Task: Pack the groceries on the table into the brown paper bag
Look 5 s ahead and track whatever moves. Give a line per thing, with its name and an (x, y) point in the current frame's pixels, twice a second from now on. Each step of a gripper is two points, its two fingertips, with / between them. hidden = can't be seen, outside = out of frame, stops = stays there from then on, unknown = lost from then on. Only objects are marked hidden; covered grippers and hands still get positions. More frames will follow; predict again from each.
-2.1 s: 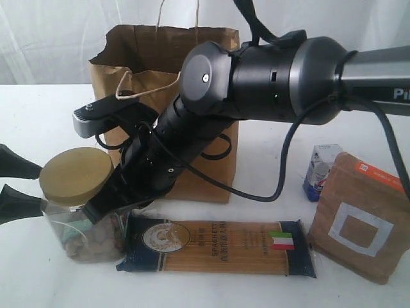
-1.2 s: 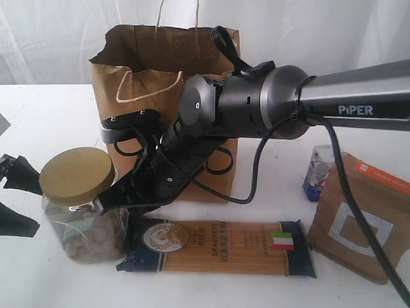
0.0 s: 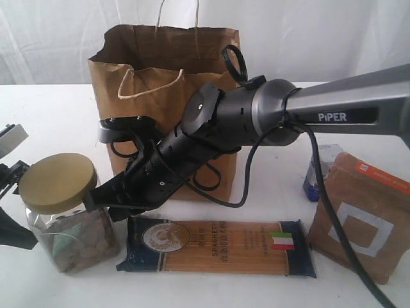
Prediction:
clear jar with gold lid: (68, 212) (65, 214) (66, 216) (68, 209) (69, 198) (67, 197) (64, 195) (62, 191) (59, 182) (52, 179) (43, 161)
robot's left gripper: (59, 205)/(41, 242) (44, 209)/(25, 249) (49, 211)/(32, 248) (54, 202)/(41, 237) (64, 182)/(58, 211) (61, 189)/(56, 214) (65, 178)/(64, 199) (66, 178)/(65, 195) (48, 158)/(52, 173) (46, 161)/(50, 175) (34, 154)/(38, 174)
robot's right gripper: (111, 216)/(111, 216) (109, 219)/(109, 219) (110, 221)/(110, 221) (108, 223)/(108, 223) (95, 245)/(95, 245) (97, 238)/(97, 238) (99, 229)/(99, 229) (100, 230)/(100, 230) (119, 213)/(119, 213) (114, 207)/(114, 207) (124, 156)/(124, 156)

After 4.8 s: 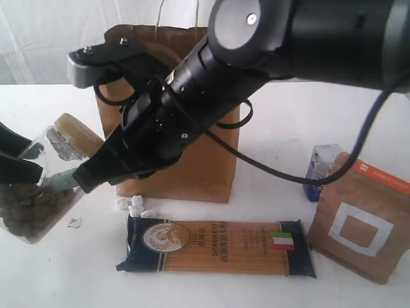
clear jar with gold lid: (49, 178) (33, 135) (41, 55) (86, 11) (145, 12) (154, 25) (159, 40) (157, 42) (155, 44) (160, 81) (165, 119)
robot's left gripper: (40, 155)/(44, 172) (9, 101)/(18, 133) outside outside outside outside/(152, 15) (147, 14)/(153, 46) (146, 16)/(153, 46) (147, 21)/(153, 50) (145, 14)/(154, 48) (145, 14)/(153, 48)
robot's right gripper: (109, 176)/(109, 176) (182, 142)/(182, 142) (321, 85)/(321, 85) (310, 98)/(310, 98) (298, 111)/(298, 111) (296, 112)/(296, 112) (295, 114)/(295, 114) (293, 115)/(293, 115) (292, 115)/(292, 115) (291, 116)/(291, 116) (289, 117)/(289, 117)

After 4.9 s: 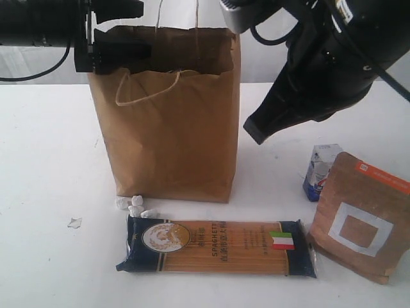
robot's left gripper: (145, 14)/(153, 48) outside/(149, 33) (105, 0)/(112, 45) (30, 30)/(54, 58) (54, 75)/(56, 74) outside outside outside outside stops
robot's right gripper: (289, 117)/(289, 117) (285, 114)/(285, 114) (288, 100)/(288, 100) (366, 97)/(366, 97) (366, 102)/(366, 102) (372, 144)/(372, 144) (372, 94)/(372, 94) (403, 149)/(403, 149) (373, 158)/(373, 158) (373, 171)/(385, 160) (351, 167)/(395, 134)

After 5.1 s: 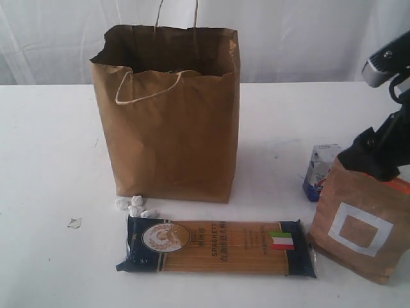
brown pouch with orange stripe: (363, 218) (363, 218) (362, 214) (360, 211) (356, 204) (353, 176) (337, 73) (257, 6) (181, 5) (198, 5) (217, 10)
robot's right gripper: (342, 160)/(389, 130) (341, 224)/(390, 200) (356, 217)/(392, 203) (360, 216)/(385, 208) (368, 200)/(375, 197) (366, 189)/(373, 187) (373, 47)/(381, 48) outside outside outside outside

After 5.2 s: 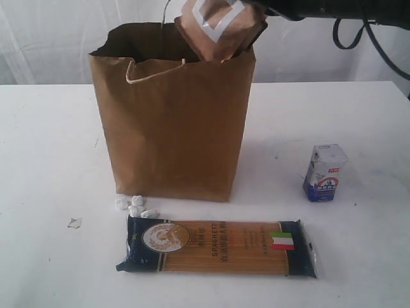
brown pouch with orange stripe: (225, 13) (221, 18) (215, 3) (209, 8) (220, 27) (226, 45) (219, 53) (219, 56) (219, 57) (219, 57) (212, 64)
brown paper bag with handles: (172, 112) (179, 112) (177, 114) (177, 114) (180, 115) (182, 116) (180, 116) stops
robot's right gripper: outside (238, 8)/(244, 7) outside outside outside (209, 4)/outside outside (203, 5)/(208, 4) outside outside (187, 15)/(188, 15)

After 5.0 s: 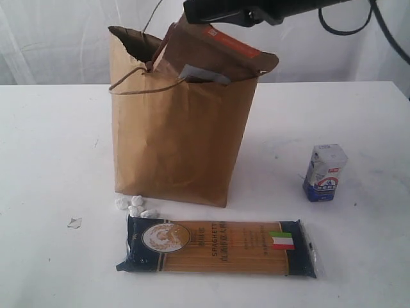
robot's left gripper: outside outside outside outside outside outside outside outside outside (10, 198)/(13, 198) (115, 160)/(116, 163)
robot's right gripper: (187, 15)/(188, 15) (183, 15)/(207, 11) outside outside (403, 86)/outside (381, 121)/(409, 112) (397, 120)/(397, 120) (382, 89)/(382, 89) outside outside outside

